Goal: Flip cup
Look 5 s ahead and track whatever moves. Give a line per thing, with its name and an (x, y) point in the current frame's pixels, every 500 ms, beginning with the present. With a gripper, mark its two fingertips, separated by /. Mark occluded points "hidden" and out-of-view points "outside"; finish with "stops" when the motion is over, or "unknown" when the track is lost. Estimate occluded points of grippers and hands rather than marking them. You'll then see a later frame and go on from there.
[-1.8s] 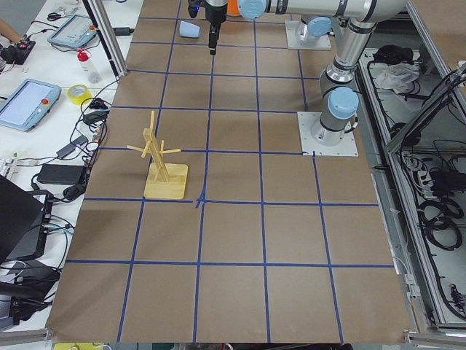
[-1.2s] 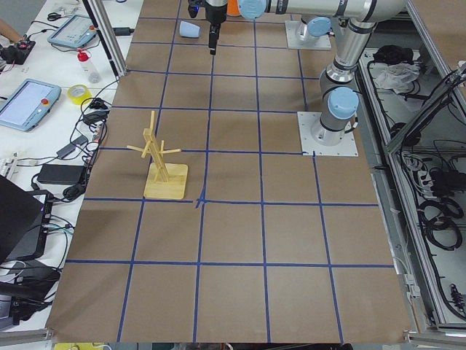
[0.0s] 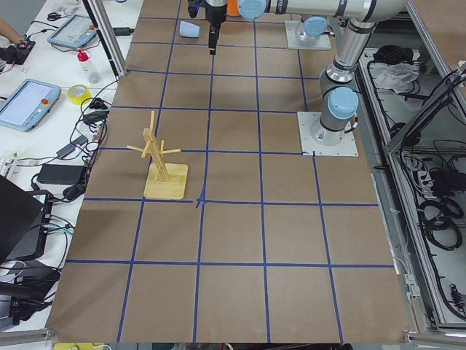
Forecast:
light blue cup: (189, 30) (189, 30) (189, 30) (189, 30) (189, 30) (189, 30) (189, 34) (188, 39) (187, 44) (194, 58) (202, 69)
robot's right gripper: outside (200, 6)/outside (193, 22)/(196, 13) (189, 28)/(192, 19) (189, 33)/(193, 24) (190, 35)/(193, 27) (189, 35)/(192, 28) (189, 37)/(188, 27) (193, 48)/(186, 39) (203, 64)/(192, 57) (211, 72)/(198, 69)

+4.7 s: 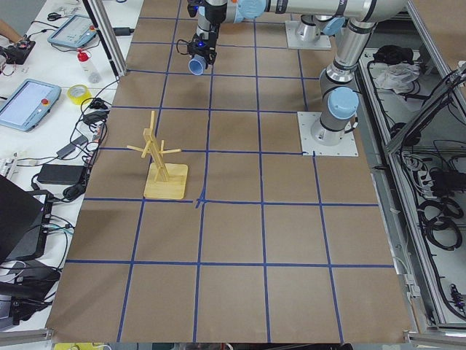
light blue cup: (197, 65) (205, 72) (207, 78) (208, 83) stops
robot's right gripper: (207, 69)/(194, 63) (213, 73)/(199, 71) (213, 75)/(200, 76) (214, 82)/(201, 83) (214, 83)/(200, 84) (213, 84)/(199, 85) (211, 80)/(194, 80) (206, 52)/(188, 51) (206, 22)/(191, 17) (215, 7)/outside (220, 0)/outside

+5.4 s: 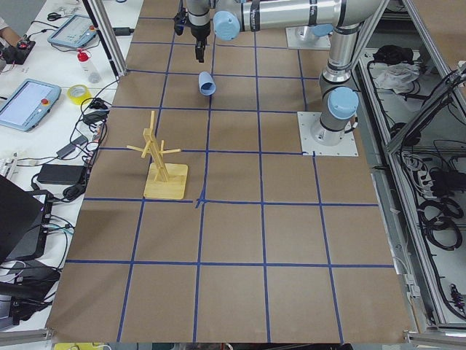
light blue cup: (207, 84) hidden hidden hidden hidden hidden hidden (175, 92) (175, 99) (173, 112) (174, 117)
robot's left gripper: (202, 63)/(204, 46) (197, 67)/(198, 48) (195, 82)/(195, 64) (200, 88)/(196, 69) (205, 89)/(200, 72) (202, 80)/(200, 74) (196, 66)/(195, 65) (183, 74)/(183, 73) (173, 93)/(173, 93) (174, 106)/(174, 106) (174, 109)/(178, 103)

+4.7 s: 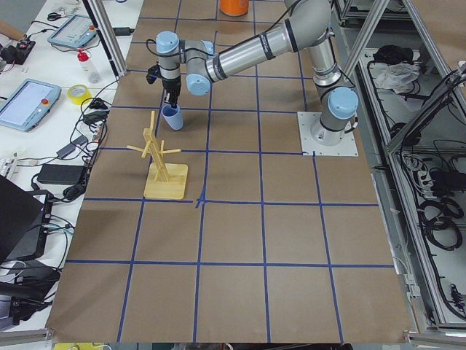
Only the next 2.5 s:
robot's left gripper: (175, 108)/(175, 107) (177, 108)/(182, 97) (195, 87)/(202, 73) (216, 58)/(222, 44) (231, 56)/(235, 43) (231, 56)/(234, 43)

